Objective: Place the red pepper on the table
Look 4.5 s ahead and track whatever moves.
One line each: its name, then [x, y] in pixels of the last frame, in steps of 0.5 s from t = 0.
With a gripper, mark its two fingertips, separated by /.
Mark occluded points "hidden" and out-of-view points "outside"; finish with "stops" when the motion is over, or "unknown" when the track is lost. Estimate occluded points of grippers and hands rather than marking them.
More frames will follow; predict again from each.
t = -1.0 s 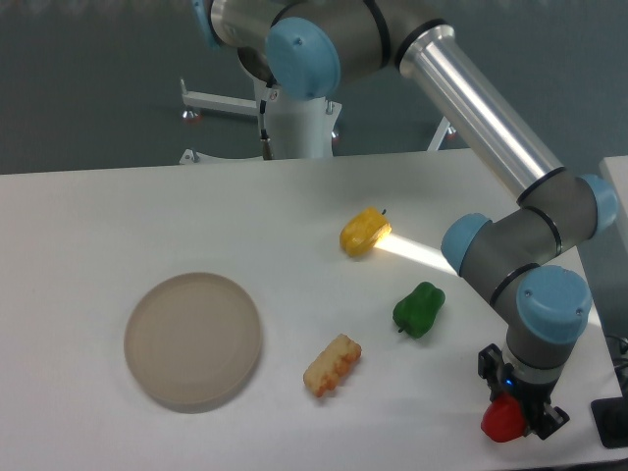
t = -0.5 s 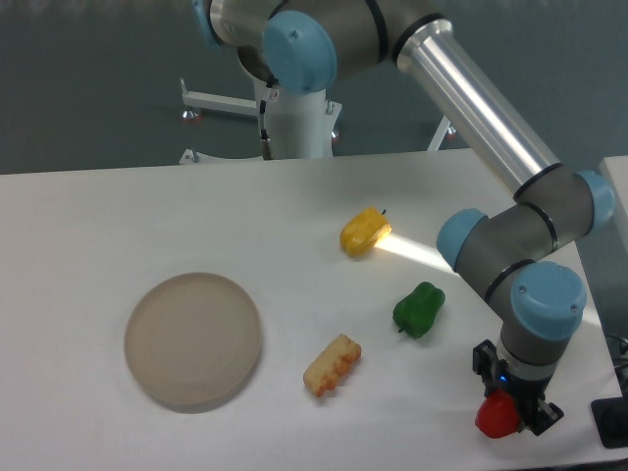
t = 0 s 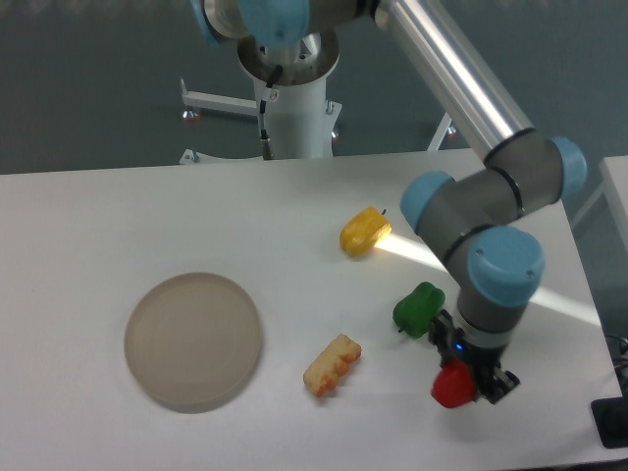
red pepper: [455, 384] [403, 348] [351, 312] [299, 276] [298, 279] stops
gripper: [476, 395]/[451, 370] [407, 335]/[383, 312] [348, 286]/[325, 266] [319, 278]/[296, 259] [314, 283]/[291, 264] [314, 286]/[291, 267] [314, 287]/[291, 268] [314, 288]/[291, 269] [321, 294]/[286, 265] [353, 288]/[312, 256]

